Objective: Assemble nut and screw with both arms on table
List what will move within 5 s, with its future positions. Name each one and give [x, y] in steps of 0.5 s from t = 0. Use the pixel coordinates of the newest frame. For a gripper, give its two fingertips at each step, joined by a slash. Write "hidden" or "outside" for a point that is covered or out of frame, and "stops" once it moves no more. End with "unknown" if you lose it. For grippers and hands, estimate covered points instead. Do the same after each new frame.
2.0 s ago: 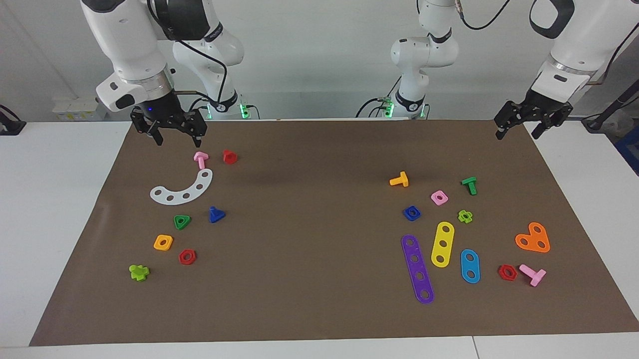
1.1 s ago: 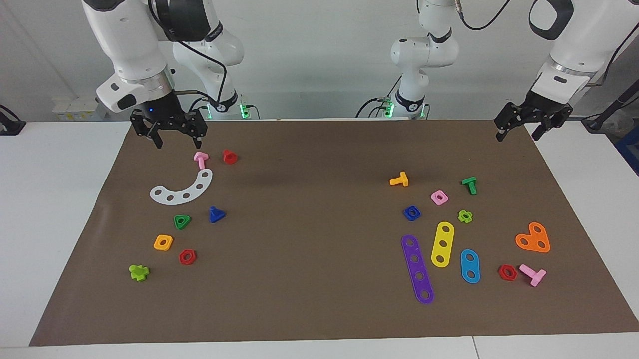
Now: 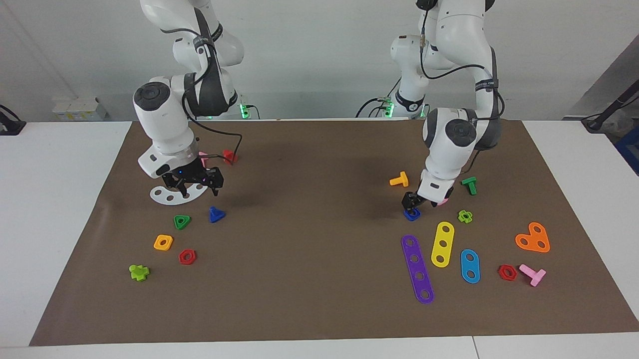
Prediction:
blue triangular-head screw: [216, 214] [216, 214] [215, 214] [237, 212] [268, 207] [306, 205] [313, 205] stops
blue square nut: [411, 212] [411, 212] [412, 212] [420, 209] [424, 205] [422, 205] [419, 207] [400, 203] [367, 193] [340, 191] [321, 195]
robot's left gripper: [410, 212]/[433, 205] [408, 220]/[425, 212] [411, 219]/[421, 213] [412, 216]/[423, 210] [423, 211]/[434, 205] [422, 212]/[433, 205] [419, 215]/[429, 208] [403, 209]/[415, 206] [357, 195]/[370, 194] [330, 196]/[342, 194] [311, 199]/[324, 196]
robot's right gripper: [186, 193]/[214, 193] [198, 212]/[224, 211] [209, 215]/[219, 215] [223, 215]/[229, 215] [265, 208]/[270, 208] [305, 205]/[310, 205] [305, 205]/[319, 207] [270, 196]/[299, 202] [198, 176]/[229, 182] [153, 161]/[187, 167] [148, 144]/[185, 149]

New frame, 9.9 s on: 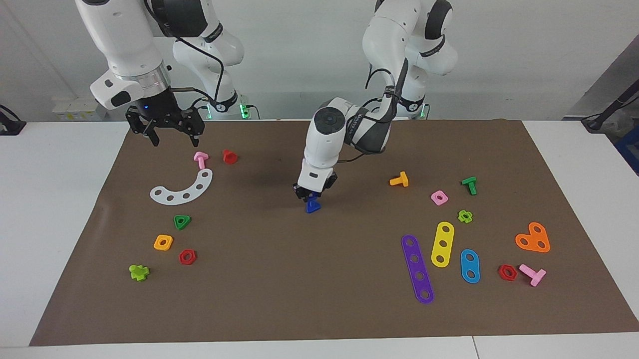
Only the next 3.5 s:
robot's left gripper: [305, 201]/[316, 196] [307, 201]/[319, 196] [312, 205]/[323, 201] [311, 204]/[322, 200] [306, 206]/[327, 197] [338, 212]/[361, 199] [406, 167]/[434, 160] [464, 136]/[494, 134]

